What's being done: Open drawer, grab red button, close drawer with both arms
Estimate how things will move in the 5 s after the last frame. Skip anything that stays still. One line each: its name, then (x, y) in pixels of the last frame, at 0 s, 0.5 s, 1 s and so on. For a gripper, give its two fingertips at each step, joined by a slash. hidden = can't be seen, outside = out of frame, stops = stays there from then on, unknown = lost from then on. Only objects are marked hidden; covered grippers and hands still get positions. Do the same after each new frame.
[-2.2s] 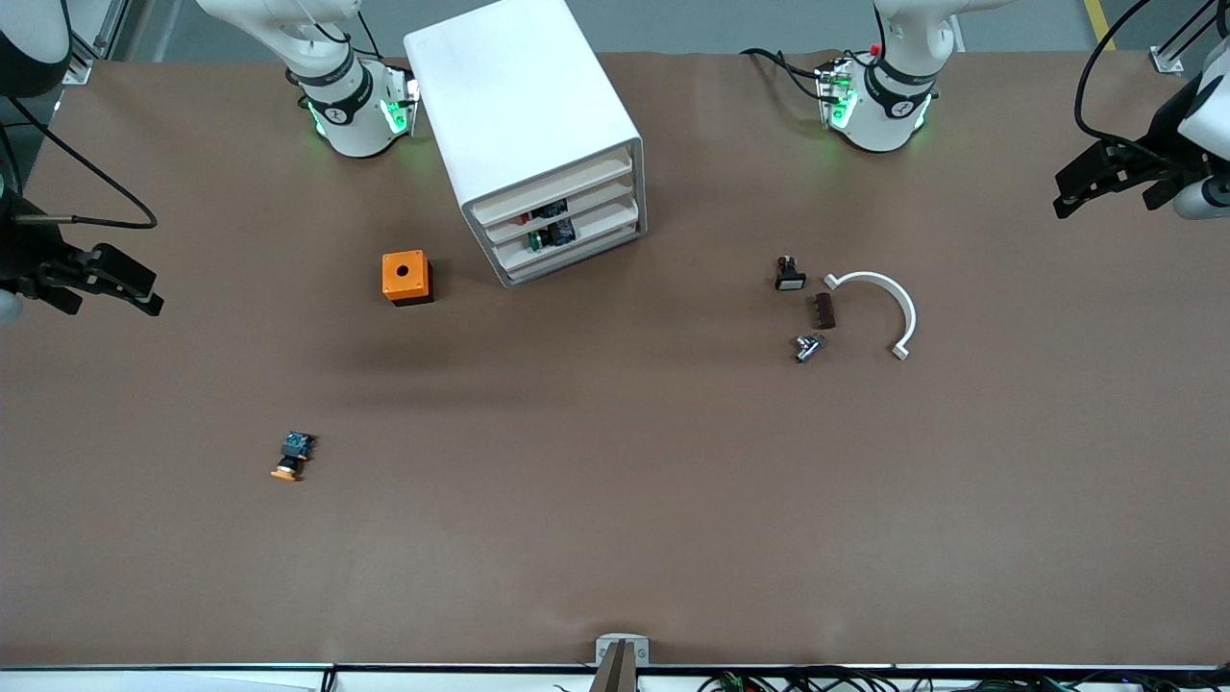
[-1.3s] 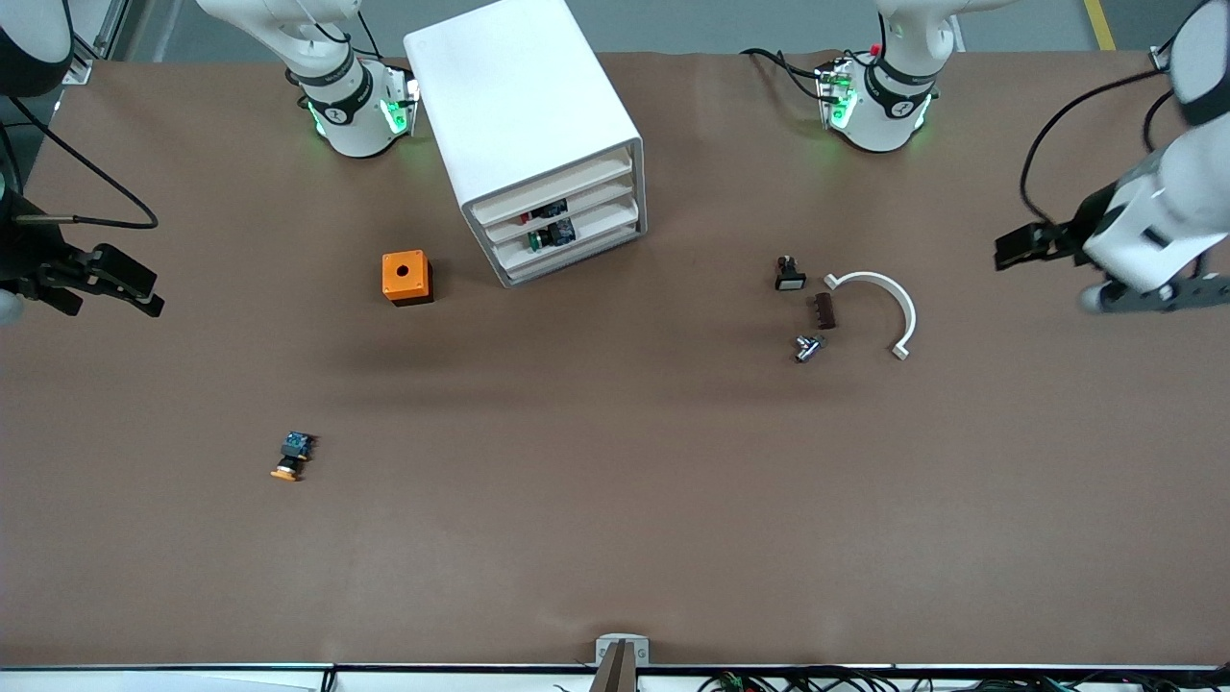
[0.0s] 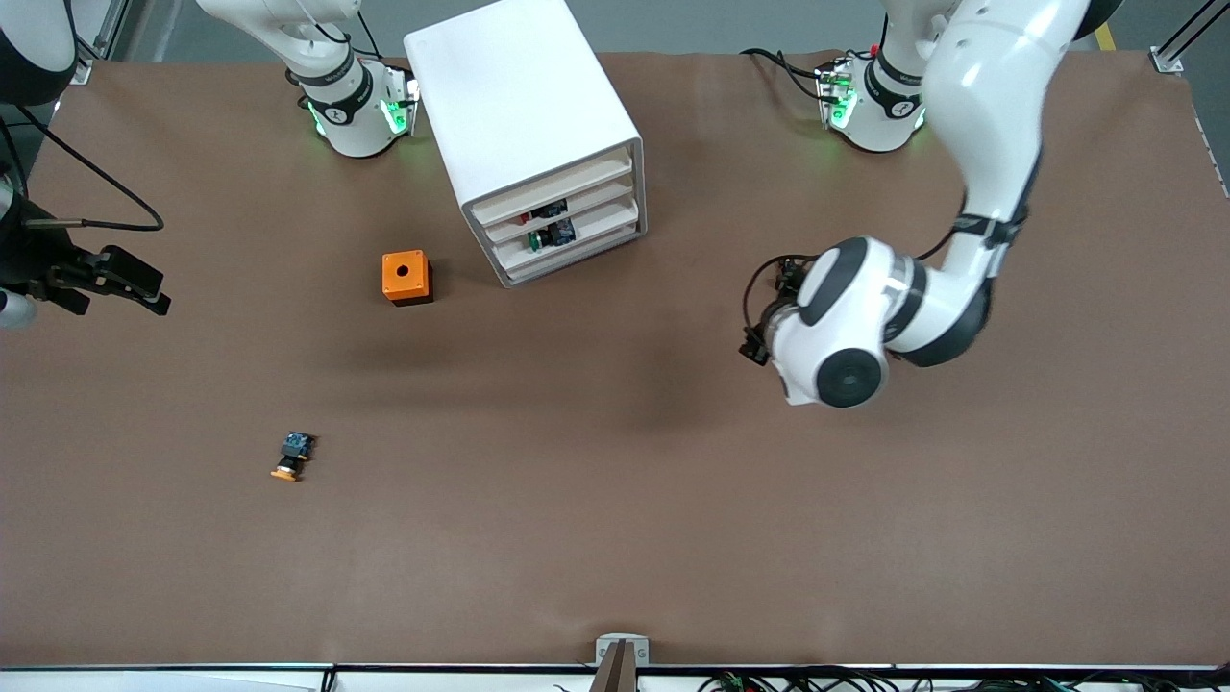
white drawer: (536, 165) (536, 165) (536, 165) (536, 165) (536, 165) (536, 166) (542, 179) (566, 224) (571, 234) stops
red push button: (544, 211) (544, 211) (544, 211) (544, 211) (544, 211) (544, 212) (548, 226) (571, 272) (575, 282) stops
robot's left gripper: (746, 326)/(775, 279) (676, 298)/(690, 252) (641, 276)/(641, 242) (606, 243)/(602, 217) (589, 219)/(582, 199) (581, 203)/(577, 194) (584, 217)/(582, 212) (612, 270)/(610, 265) (619, 284)/(615, 274) (654, 344)/(645, 307) (697, 384)/(691, 336)
robot's right gripper: (89, 308)/(164, 308) (91, 306)/(165, 306) (90, 303)/(164, 304) (90, 303)/(163, 304) (90, 303)/(163, 304) (90, 303)/(163, 304) (91, 302)/(164, 303) (125, 296)/(192, 309) (264, 294)/(319, 322) (407, 298)/(452, 336) (500, 292)/(536, 335)

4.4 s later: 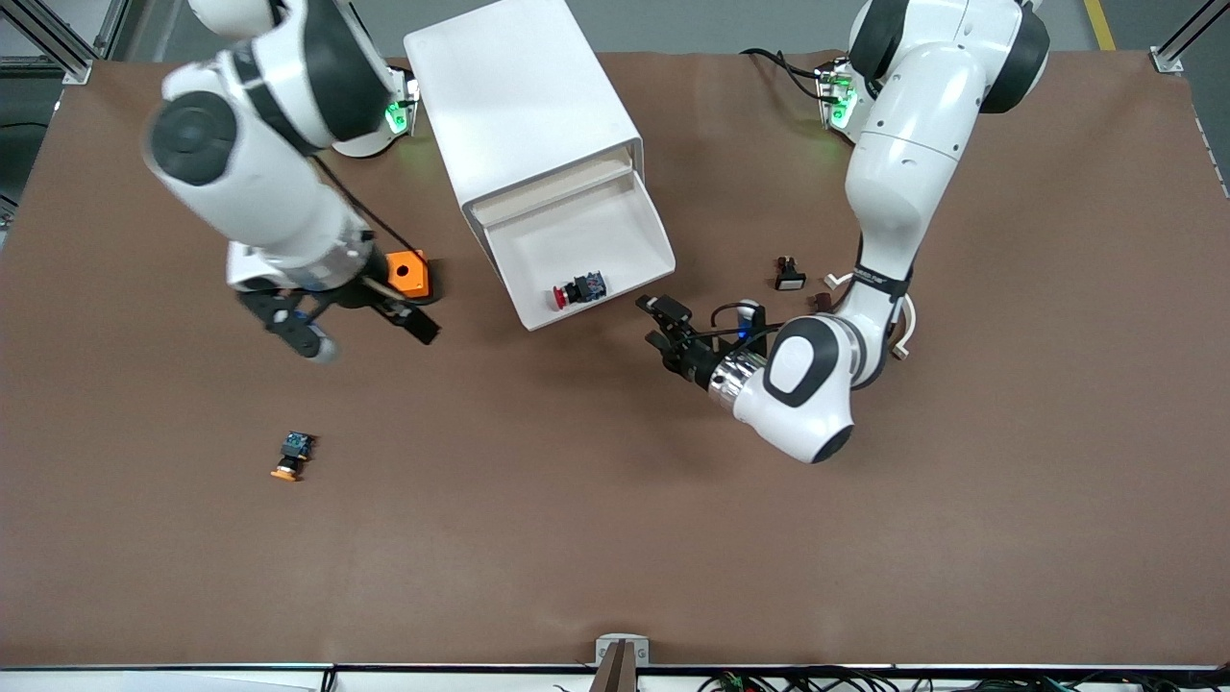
red push button: (578, 290) (578, 290) (578, 290) (578, 290) (578, 290) (560, 301) (474, 350) (387, 400) (331, 437) (327, 454) (337, 463)
robot's left gripper: (648, 334)/(639, 301) (688, 380)/(683, 333) (736, 392)/(731, 341) (785, 415)/(781, 360) (813, 425)/(812, 365) (789, 409)/(802, 352) (767, 414)/(792, 362) (744, 402)/(785, 361) (701, 372)/(753, 344) (621, 329)/(673, 310) (588, 320)/(639, 304)
robot's right gripper: (386, 299)/(432, 336) (486, 294)/(523, 337) (544, 279)/(577, 321) (562, 265)/(593, 306) (574, 276)/(589, 297) (569, 282)/(584, 301) (466, 337)/(486, 352) (344, 390)/(368, 398) (326, 429)/(350, 432) (316, 446)/(339, 447) (326, 457)/(348, 457)

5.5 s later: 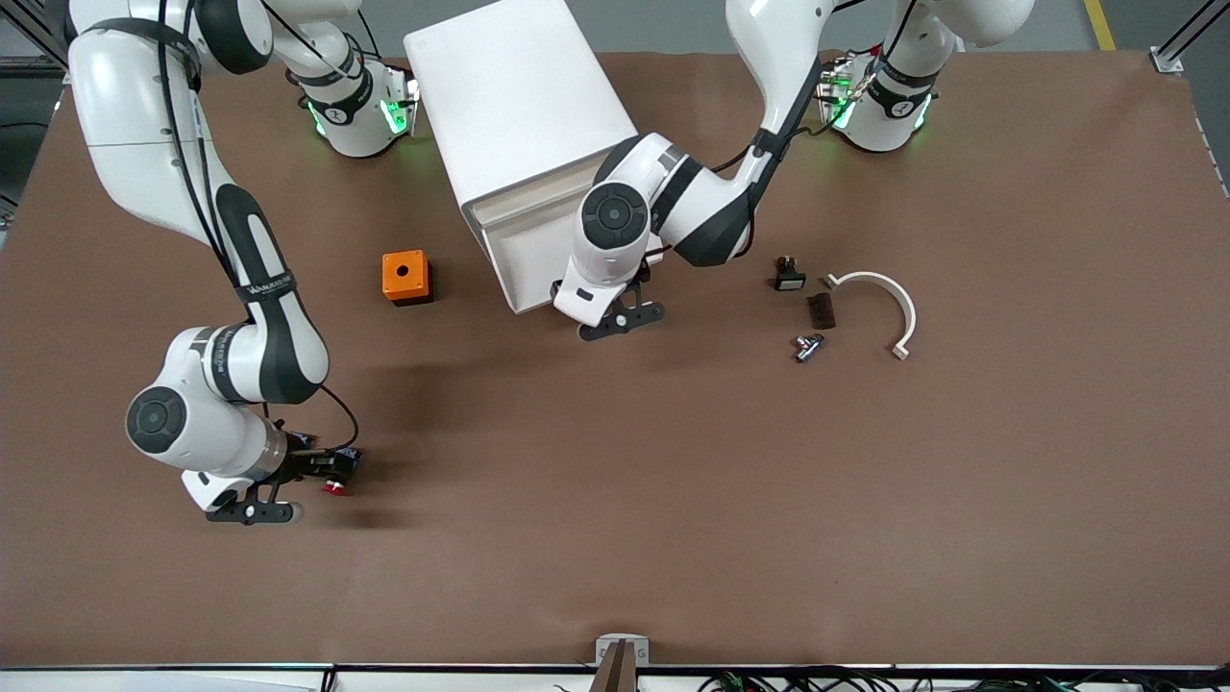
white drawer: (565, 225) (548, 191) (536, 165) stops
robot's left gripper: (571, 301)/(621, 285) (547, 270)/(596, 253) (533, 245)/(579, 224) (554, 283)/(598, 256) (716, 406)/(756, 362) (908, 384)/(958, 340) (1039, 313)/(1105, 284) (1049, 230)/(1124, 218) (1009, 214)/(1086, 206) (1004, 231)/(1082, 223) (1013, 237)/(1091, 229)
robot's right gripper: (302, 473)/(345, 473) (264, 479)/(319, 479) (202, 442)/(264, 440) (114, 366)/(184, 366) (75, 293)/(150, 298) (63, 295)/(141, 302) (78, 283)/(154, 288) (77, 285)/(156, 286) (68, 286)/(149, 286) stops

